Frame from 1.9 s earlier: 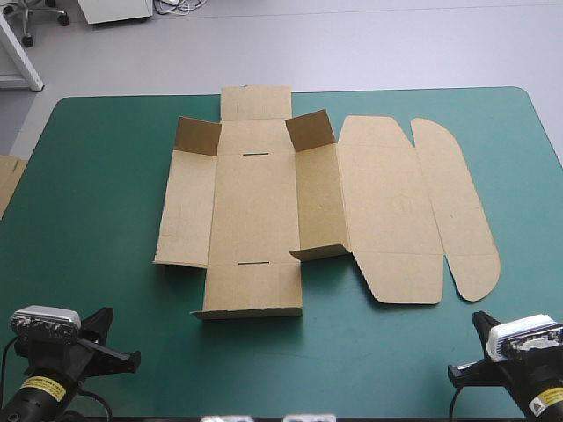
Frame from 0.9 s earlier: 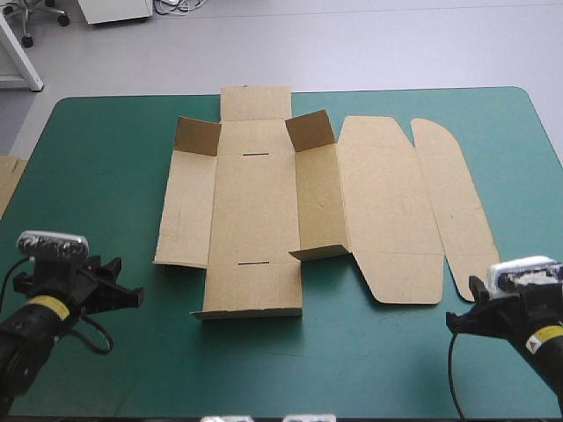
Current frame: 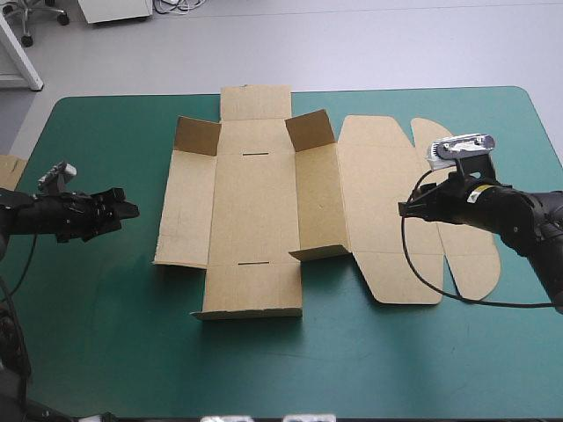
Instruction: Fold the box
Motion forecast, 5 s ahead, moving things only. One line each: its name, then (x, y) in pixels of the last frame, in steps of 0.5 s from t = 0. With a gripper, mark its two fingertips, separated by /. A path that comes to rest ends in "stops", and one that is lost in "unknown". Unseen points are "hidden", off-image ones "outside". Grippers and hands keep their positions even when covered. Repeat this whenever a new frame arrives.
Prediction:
brown cardboard box: (324, 208) (324, 208) (325, 208) (322, 206) (318, 203) (331, 224) (333, 250) (322, 256) (331, 257) (337, 259) (339, 261)
left gripper: (138, 211)/(121, 227) (167, 224)/(156, 237) (190, 230)/(180, 233) (189, 204)/(184, 204) (200, 154)/(195, 156) (212, 164)/(207, 165) (218, 176)/(214, 174) (222, 173)/(220, 168) (256, 165)/(255, 160) (269, 164)/(268, 157) (270, 168)/(269, 161)
right gripper: (412, 211)/(423, 186) (411, 209)/(421, 184) (411, 208)/(422, 182) (415, 193)/(428, 168) (423, 183)/(436, 157) (426, 186)/(439, 160) (429, 185)/(443, 159) (430, 181)/(445, 156) (433, 183)/(448, 157) (451, 183)/(470, 157) (480, 179)/(504, 156)

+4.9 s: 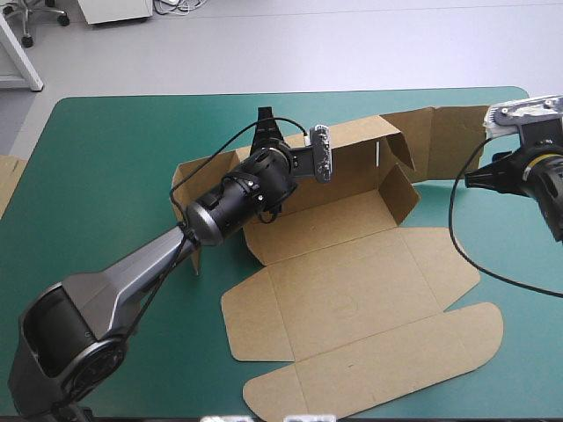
brown cardboard box: (340, 260) (337, 263) (342, 266) (350, 270) (355, 275) (354, 277) (350, 279) stops
left gripper: (269, 165)/(268, 158) (272, 176)/(271, 169) (274, 177)/(273, 170) (285, 177)/(285, 170) (290, 178)/(290, 171) (291, 178)/(291, 171) (294, 178)/(294, 171) stops
right gripper: (474, 181)/(496, 156) (501, 171)/(530, 152) (503, 119)/(519, 108) (486, 102)/(489, 95) (468, 131)/(469, 125) (462, 158)/(463, 152) (456, 187)/(456, 180) (449, 219)/(448, 212) (440, 226)/(439, 219) (428, 222)/(426, 215) (426, 212)/(424, 205)

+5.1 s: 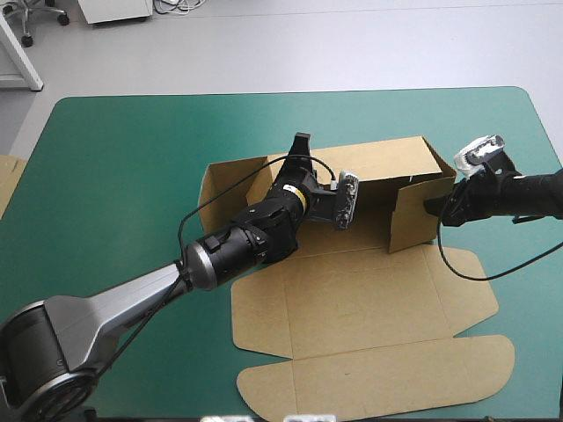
brown cardboard box: (348, 279) (348, 279) (353, 277) (360, 281) (368, 286) (365, 283) (360, 280) (352, 279) (338, 277) (336, 269) (333, 262)
left gripper: (297, 178)/(297, 171) (297, 178)/(297, 171) (301, 179)/(301, 172) (310, 200)/(316, 171) (324, 235)/(337, 174) (300, 252)/(300, 192) (143, 182)/(138, 143) (107, 199)/(95, 179) (117, 204)/(108, 186) (120, 202)/(113, 183) (120, 201)/(113, 183)
right gripper: (426, 210)/(424, 203) (410, 214)/(409, 207) (425, 204)/(420, 195) (429, 202)/(423, 193) (425, 202)/(419, 194) (427, 201)/(421, 193) (428, 197)/(422, 190) (419, 186)/(411, 182) (402, 186)/(394, 181) (398, 179)/(389, 168) (401, 175)/(393, 150)

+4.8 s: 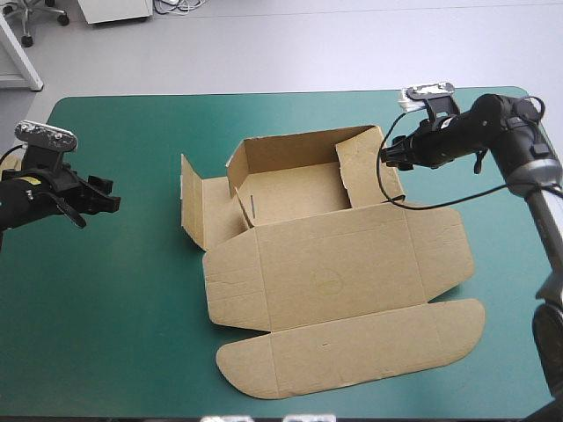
brown cardboard box: (333, 262) (333, 262) (333, 262) (332, 260) (330, 256) (328, 232) (329, 205) (326, 200) (328, 198) (330, 193) (340, 191)
left gripper: (120, 201)/(113, 183) (120, 201)/(113, 183) (122, 201)/(115, 184) (124, 201)/(116, 184) (125, 201)/(117, 184) (125, 201)/(115, 185) (130, 191)/(123, 179) (162, 185)/(159, 178) (193, 180)/(192, 174) (214, 163)/(213, 158) (226, 131)/(225, 125)
right gripper: (402, 167)/(393, 142) (399, 188)/(392, 162) (384, 183)/(376, 160) (382, 180)/(373, 166) (387, 178)/(377, 175) (397, 160)/(387, 159) (417, 138)/(406, 134) (420, 133)/(409, 129) (420, 132)/(409, 127) stops

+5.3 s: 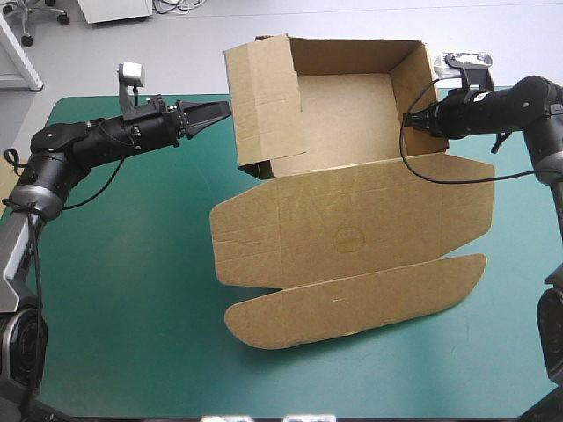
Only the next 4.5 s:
brown cardboard box: (350, 193) (353, 192) (354, 192) (357, 196) (351, 206) (315, 219) (308, 228) (300, 236) (296, 241) (296, 241)
left gripper: (230, 113)/(230, 105) (252, 118)/(251, 110) (261, 122)/(265, 114) (271, 131)/(284, 120) (270, 152)/(281, 146) (236, 158)/(244, 155) (232, 164)/(241, 162) (229, 170)/(238, 170) stops
right gripper: (424, 130)/(413, 126) (424, 130)/(414, 126) (426, 131)/(416, 127) (431, 134)/(421, 130) (423, 139)/(413, 136) (390, 160)/(381, 159) (381, 168)/(372, 167) (371, 176)/(362, 175) (366, 180)/(357, 179) (366, 180)/(357, 179)

